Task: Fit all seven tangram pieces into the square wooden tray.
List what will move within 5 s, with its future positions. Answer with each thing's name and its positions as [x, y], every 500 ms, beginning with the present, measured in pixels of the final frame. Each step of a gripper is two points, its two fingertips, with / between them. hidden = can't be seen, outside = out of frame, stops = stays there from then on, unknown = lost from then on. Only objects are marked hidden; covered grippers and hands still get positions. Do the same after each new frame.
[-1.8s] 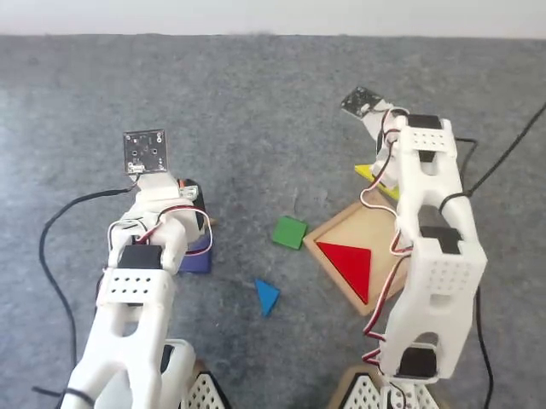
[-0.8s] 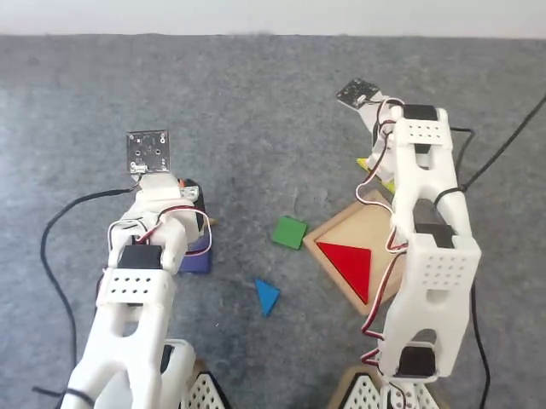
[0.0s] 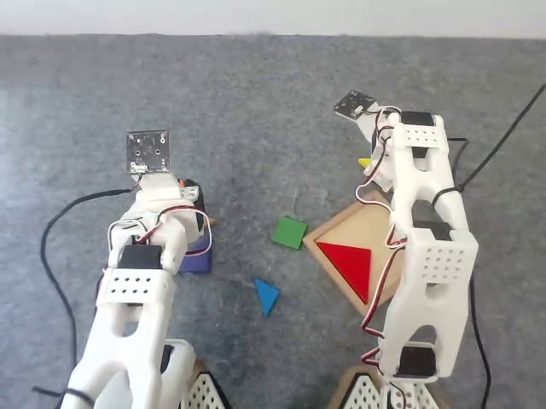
large yellow triangle: [392, 176] [392, 176] [392, 175] [400, 181] [409, 186] [426, 195] [448, 205] stops
right gripper: [384, 187]/[404, 170] [386, 187]/[404, 170] [385, 187]/[404, 170] [389, 186]/[409, 171] [393, 186]/[414, 172] [407, 189]/[430, 177] [440, 192]/[463, 185] [447, 186]/[471, 185] [446, 184]/[472, 189] [434, 194]/[461, 202] [428, 202]/[456, 209]

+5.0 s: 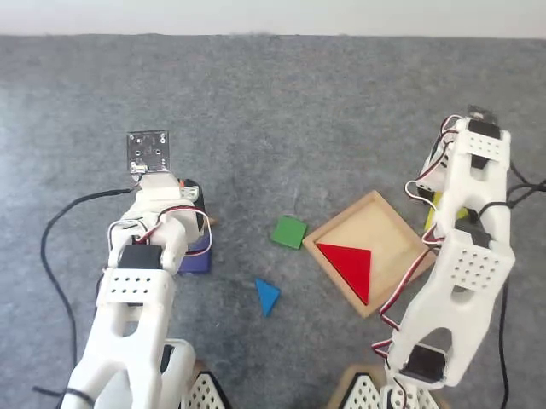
right gripper: [428, 202]/[456, 209] [427, 202]/[456, 207] [426, 191]/[455, 196] [424, 195]/[453, 199] [423, 199]/[451, 201] [421, 203]/[449, 204] [421, 206]/[448, 208] [420, 209]/[447, 212] [422, 209]/[449, 212] [427, 204]/[454, 205] [430, 202]/[455, 201]

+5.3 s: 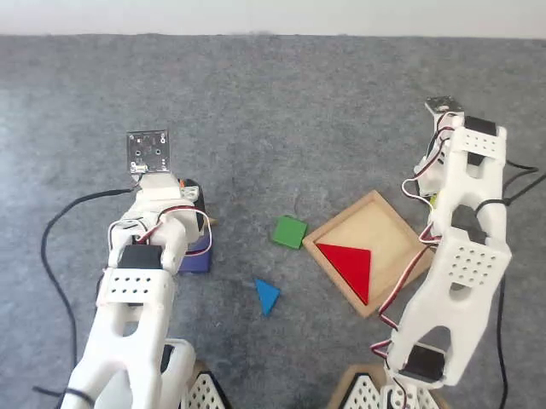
large yellow triangle: [447, 205] [445, 205] [441, 205] hidden hidden [388, 166] stops
right gripper: [430, 204]/[454, 202] [427, 204]/[451, 199] [421, 204]/[447, 198] [415, 208]/[431, 194] [414, 209]/[422, 189] [419, 196]/[429, 176] [406, 182]/[414, 161] [397, 180]/[403, 158] [391, 182]/[397, 159] stops

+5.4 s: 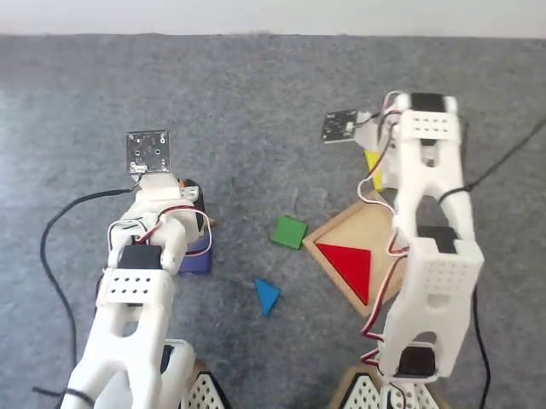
large yellow triangle: [385, 166] hidden hidden hidden hidden [415, 172] [415, 174] [416, 176] [420, 177] [437, 180] [448, 184]
right gripper: [393, 182]/[402, 160] [391, 185]/[402, 163] [392, 185]/[405, 163] [395, 184]/[408, 162] [398, 182]/[412, 161] [401, 180]/[415, 160] [402, 171]/[422, 161] [401, 166]/[426, 164] [403, 172]/[430, 172] [424, 189]/[449, 186] [438, 192]/[462, 187]

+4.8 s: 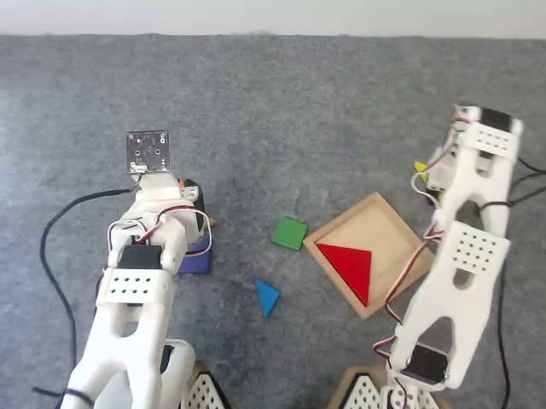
large yellow triangle: [447, 182] [450, 187] [450, 187] [450, 188] [450, 189] [456, 181] [420, 194] [388, 221] [367, 232] [357, 232] [355, 231]
right gripper: [437, 199]/[461, 194] [440, 181]/[465, 176] [440, 188]/[461, 174] [440, 194]/[460, 179] [440, 200]/[460, 184] [444, 193]/[464, 178] [405, 194]/[428, 187] [374, 214]/[400, 215] [354, 222]/[380, 232] [345, 221]/[371, 235] [372, 205]/[398, 218]

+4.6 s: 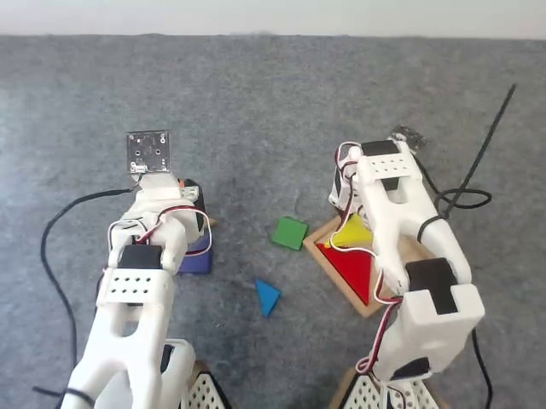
large yellow triangle: [356, 232] [355, 231] [354, 231] [354, 231] [354, 231] [352, 225] [343, 202] [339, 190] stops
square wooden tray: [370, 254] [370, 254] [370, 254] [370, 254] [370, 254] [366, 249] [344, 228] [332, 216] stops
large red triangle: [352, 267] [352, 267] [352, 267] [352, 267] [352, 267] [347, 260] [322, 228] [307, 209] stops
green square: [289, 233] [289, 233] [289, 233] [289, 233] [289, 233] [287, 230] [273, 216] [265, 207] stops
left gripper: [160, 247]/[170, 247] [160, 247]/[170, 247] [160, 247]/[170, 247] [160, 247]/[170, 247] [160, 247]/[170, 247] [160, 247]/[170, 247] [160, 247]/[170, 247] [159, 246]/[169, 246] [152, 216]/[162, 216] [147, 178]/[159, 177] [153, 202]/[171, 198]
right gripper: [344, 221]/[369, 235] [380, 201]/[405, 213] [413, 191]/[436, 198] [424, 216]/[439, 211] [396, 243]/[407, 235] [402, 235]/[411, 228] [393, 224]/[404, 222] [386, 219]/[398, 220] [406, 229]/[417, 231] [445, 269]/[455, 271] [444, 291]/[455, 293]

